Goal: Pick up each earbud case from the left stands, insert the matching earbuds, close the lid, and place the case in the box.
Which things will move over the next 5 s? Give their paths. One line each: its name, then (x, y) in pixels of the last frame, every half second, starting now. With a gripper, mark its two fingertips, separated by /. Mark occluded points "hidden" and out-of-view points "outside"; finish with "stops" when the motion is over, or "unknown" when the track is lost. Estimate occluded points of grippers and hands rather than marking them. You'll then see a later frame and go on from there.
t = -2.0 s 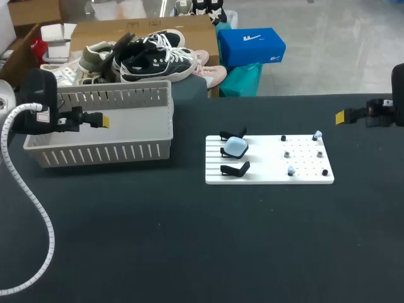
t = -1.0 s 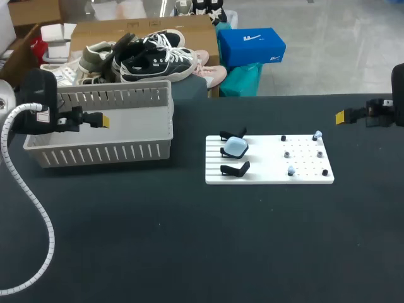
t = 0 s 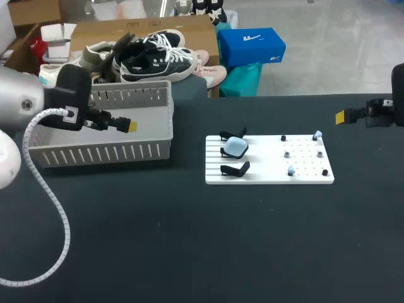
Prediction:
robot's left gripper: (110, 119)/(135, 127) (144, 120)/(160, 138) (172, 119)/(183, 143) (189, 124)/(195, 149) (206, 129)/(208, 153) (213, 135)/(215, 159) (222, 135)/(224, 158) (227, 135)/(228, 158) (230, 137)/(231, 157) (230, 140)/(232, 156) (230, 143)/(231, 155)

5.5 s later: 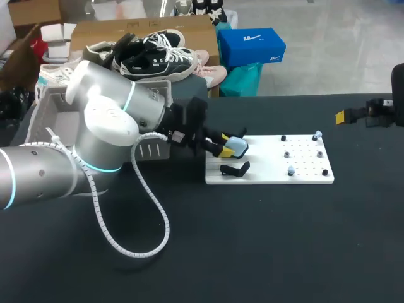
light blue earbud case: (235, 147) (237, 146) (237, 134) (250, 122) (256, 124) (257, 125) (260, 119) (263, 114) (266, 110) stops
robot's left gripper: (230, 144)/(231, 153) (231, 145)/(232, 152) (231, 135)/(232, 141) (244, 122)/(245, 129) (250, 123)/(252, 130) (251, 126)/(253, 133) (251, 120)/(252, 128) (261, 114)/(262, 122) (264, 111)/(265, 119) stops
robot's right gripper: (338, 120)/(366, 122) (338, 120)/(366, 122) (338, 120)/(366, 122) (301, 131)/(328, 127) (270, 131)/(294, 125) (262, 123)/(284, 118) (282, 115)/(306, 109) (305, 128)/(332, 120) (310, 133)/(338, 122) (309, 145)/(334, 131) (314, 138)/(328, 131)

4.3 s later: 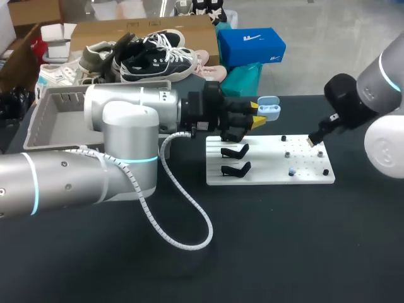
robot's right gripper: (312, 143)/(337, 130) (311, 142)/(331, 131) (314, 139)/(326, 133) (312, 139)/(323, 134) (312, 138)/(322, 133) (314, 139)/(323, 136) (316, 138)/(324, 135) (315, 138)/(323, 135) (316, 136)/(321, 135) (309, 137)/(314, 135) (301, 143)/(306, 141)

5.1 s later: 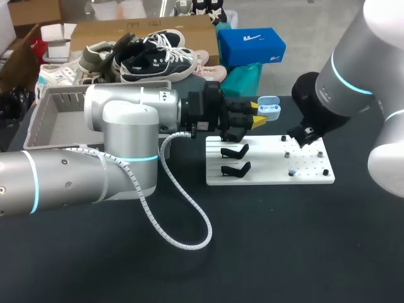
light blue earbud: hidden (316, 135) (314, 127) (300, 107) (284, 97) (277, 98) (275, 101) (274, 104) (273, 105) (272, 107) (272, 108)
robot's right gripper: (301, 143)/(307, 141) (304, 142)/(310, 141) (312, 129)/(318, 129) (297, 107)/(303, 109) (281, 95)/(286, 98) (275, 95)/(280, 98) (275, 99)/(280, 103) (273, 101)/(278, 104) (272, 103)/(277, 106) (271, 106)/(276, 109) (267, 104)/(281, 112)

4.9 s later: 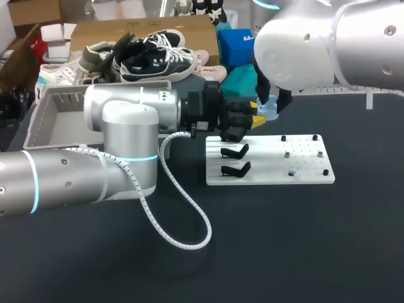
robot's right gripper: (267, 104)/(279, 112) (273, 120)/(288, 126) (282, 146)/(300, 152) (279, 160)/(296, 165) (284, 162)/(300, 169) (286, 166)/(302, 174) (284, 167)/(299, 174) (286, 169)/(299, 176) (288, 171)/(298, 175) (290, 171)/(296, 174) (287, 168)/(294, 170)

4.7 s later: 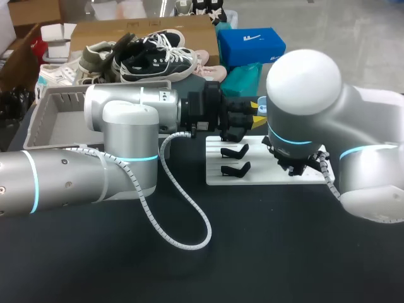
light blue earbud: (291, 168) hidden hidden hidden (270, 98) (265, 103) (263, 107) stops
robot's right gripper: (290, 169)/(296, 172) (292, 167)/(298, 168) (300, 144)/(307, 142) (284, 110)/(290, 107) (271, 96)/(277, 94) (265, 99)/(270, 97) (263, 104)/(268, 102) (265, 105)/(271, 103) (269, 101)/(274, 98) (267, 106)/(272, 103) (267, 106)/(271, 102)

